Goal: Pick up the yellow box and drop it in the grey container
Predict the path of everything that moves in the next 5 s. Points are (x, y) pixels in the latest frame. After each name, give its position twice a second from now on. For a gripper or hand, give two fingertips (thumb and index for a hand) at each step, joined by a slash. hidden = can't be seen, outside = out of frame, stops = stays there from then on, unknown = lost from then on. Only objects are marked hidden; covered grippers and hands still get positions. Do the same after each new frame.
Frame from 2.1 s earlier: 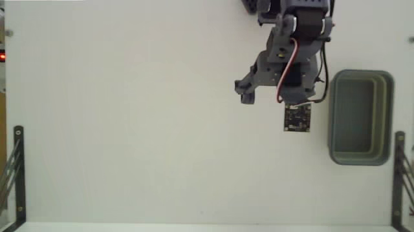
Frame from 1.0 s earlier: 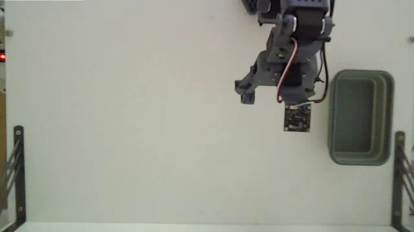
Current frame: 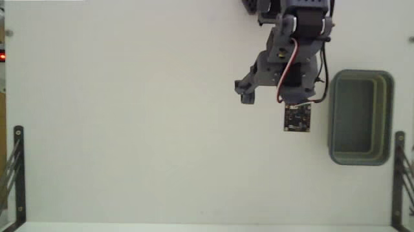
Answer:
yellow box: hidden hidden (164, 67) (162, 95) stops
human hand: outside outside (184, 53)/(139, 78) (188, 69)/(131, 99) outside outside outside outside outside outside outside

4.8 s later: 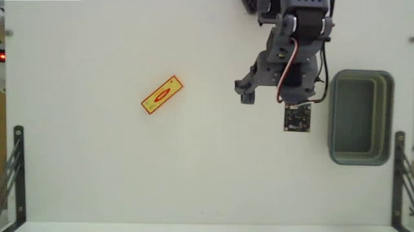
gripper: (284, 97)/(283, 44) (284, 97)/(283, 44) (284, 97)/(283, 44) (284, 97)/(283, 44) (284, 97)/(283, 44) (284, 97)/(283, 44) (284, 97)/(283, 44) (284, 97)/(283, 44) (277, 97)/(280, 44) (256, 94)/(270, 43) (232, 86)/(258, 41)

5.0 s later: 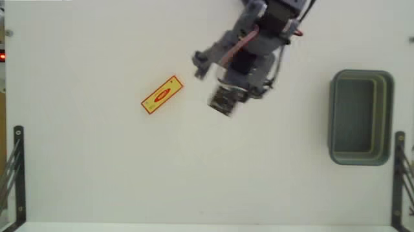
gripper: (232, 86)/(258, 41) (212, 73)/(248, 35) (197, 59)/(241, 30) (202, 64)/(243, 32) (199, 70)/(240, 37) (175, 97)/(216, 63) (164, 109)/(206, 74) (162, 111)/(202, 77) stops

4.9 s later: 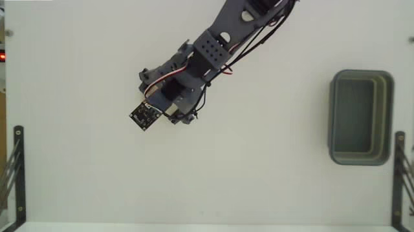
gripper: (164, 111)/(201, 80) (164, 111)/(201, 80) (165, 110)/(203, 78) (165, 110)/(203, 78) (165, 110)/(202, 79) (164, 110)/(200, 81) (165, 110)/(199, 82) (164, 111)/(197, 84) (164, 111)/(195, 85) (164, 111)/(193, 87) (164, 111)/(192, 89)

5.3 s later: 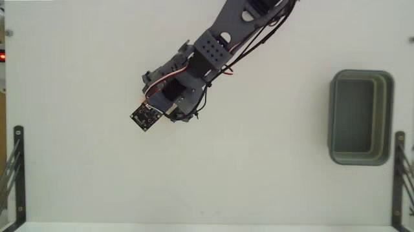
gripper: (164, 112)/(190, 90) (164, 112)/(188, 91) (164, 112)/(186, 93) (164, 112)/(184, 95) (163, 112)/(182, 97) (163, 113)/(181, 98) (163, 113)/(178, 100) (163, 113)/(177, 102) (163, 113)/(175, 103) (163, 113)/(173, 104) (163, 113)/(171, 106)

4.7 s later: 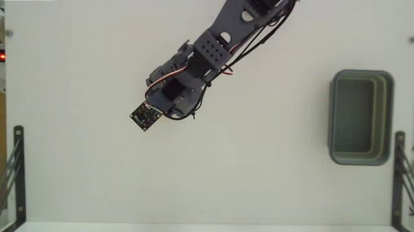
gripper: (163, 113)/(172, 105) (163, 113)/(171, 106) (163, 112)/(170, 107) (165, 110)/(171, 105) (160, 114)/(167, 108) (157, 116)/(164, 110) (154, 117)/(162, 111) (154, 118)/(162, 111) (151, 121)/(158, 115) (149, 123)/(157, 116) (172, 140)/(179, 132)

